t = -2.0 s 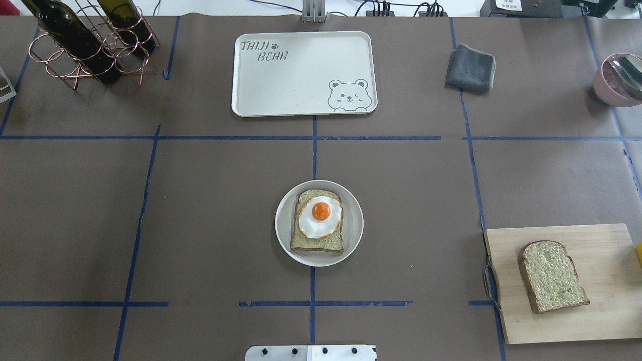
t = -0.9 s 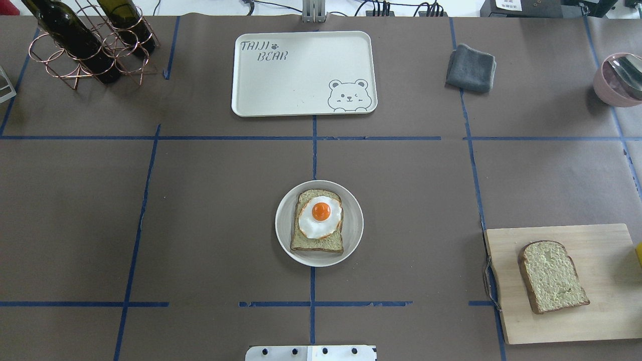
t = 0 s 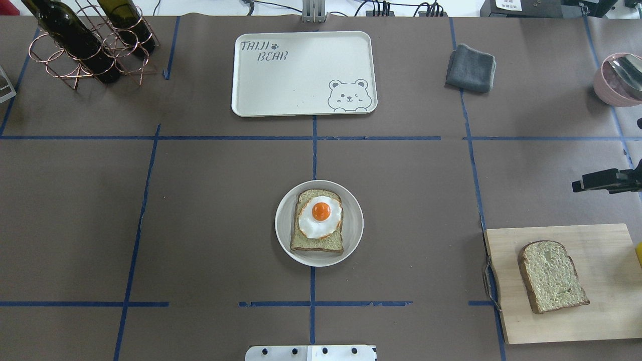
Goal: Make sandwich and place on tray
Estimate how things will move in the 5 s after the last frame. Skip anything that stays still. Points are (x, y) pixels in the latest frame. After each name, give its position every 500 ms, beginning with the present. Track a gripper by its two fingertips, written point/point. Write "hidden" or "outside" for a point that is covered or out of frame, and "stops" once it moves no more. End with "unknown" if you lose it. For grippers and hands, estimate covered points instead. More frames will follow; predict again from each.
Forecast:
plain bread slice: (553, 277) (553, 277) (553, 277) (553, 277) (555, 276) (556, 277) (547, 279) (541, 268) (518, 244) (454, 203) (360, 196)
robot's left gripper: outside outside outside outside outside outside outside (9, 100)/(41, 110) (85, 129)/(116, 131) (158, 150)/(189, 147) (186, 160)/(218, 155)
robot's right gripper: (574, 188)/(608, 190) (577, 235)/(613, 237) (557, 260)/(594, 260) (559, 270)/(592, 269) (564, 271)/(579, 270) (569, 271)/(571, 271) (565, 272)/(567, 272) (560, 261)/(562, 262) (545, 238)/(546, 238) (476, 196)/(477, 196) (373, 192)/(375, 193)

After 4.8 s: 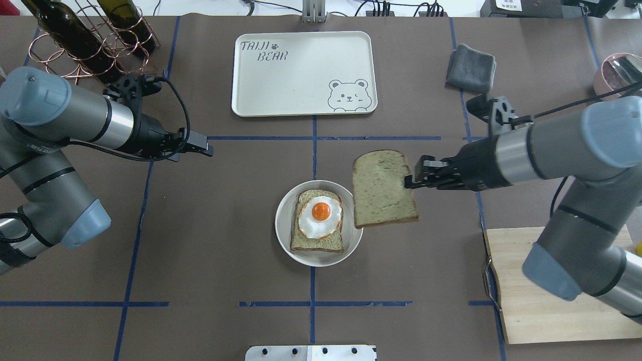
plain bread slice: (384, 189) (326, 206) (322, 206) (318, 207) (315, 208) (315, 208) (316, 208) (307, 209) (315, 211) stops
robot's left gripper: (180, 157)/(211, 152) (191, 163)/(222, 158) (194, 162)/(225, 158) (195, 162)/(227, 157) (207, 166)/(239, 161) (247, 201)/(273, 196) (272, 225)/(292, 222) (274, 231)/(290, 229) (274, 229)/(290, 227) (278, 227)/(291, 225) (283, 226)/(286, 226)
robot's right gripper: (408, 184)/(410, 184) (344, 202)/(345, 203) (335, 206)/(336, 207) (334, 204)/(336, 204) (327, 191)/(348, 195) (351, 140)/(387, 153) (370, 127)/(406, 137) stops

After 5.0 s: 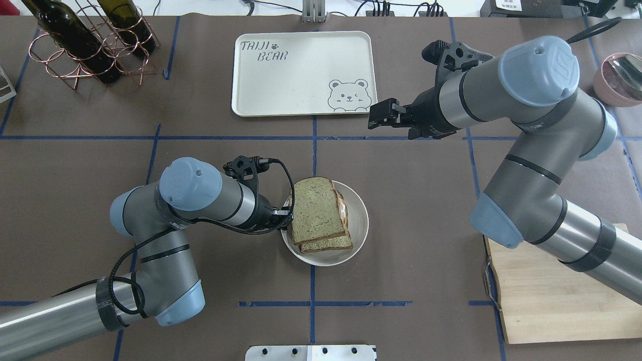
plain bread slice: (316, 211) (316, 199) (302, 152) (303, 98) (301, 72) (293, 58) stops
round white plate: (325, 223) (323, 211) (312, 165) (313, 110) (312, 79) (303, 62) (295, 63) stops
bread slice with egg: (324, 221) (322, 210) (311, 164) (314, 111) (313, 82) (305, 65) (297, 65) stops
fried egg: (326, 216) (325, 204) (313, 158) hidden hidden hidden hidden hidden hidden hidden hidden
robot's left gripper: (282, 226)/(286, 226) (283, 219)/(284, 218) (267, 175)/(269, 175) (272, 123)/(274, 122) (285, 102)/(286, 100) (276, 88)/(277, 87) (272, 88)/(272, 87) (266, 96)/(278, 81) (245, 104)/(262, 88) (167, 113)/(200, 97) (54, 112)/(95, 111)
robot's right gripper: (370, 125)/(407, 134) (376, 123)/(413, 133) (404, 116)/(440, 128) (450, 111)/(488, 118) (516, 105)/(557, 98) (564, 102)/(606, 91) (575, 101)/(616, 90) (576, 101)/(618, 89) (586, 99)/(628, 88) outside outside

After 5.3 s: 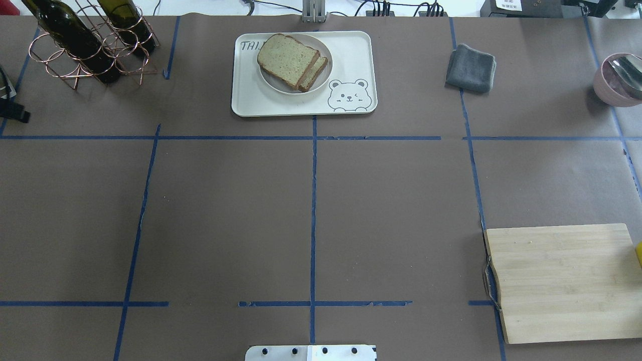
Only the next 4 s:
robot's left gripper: outside/(27, 118) outside outside outside stops

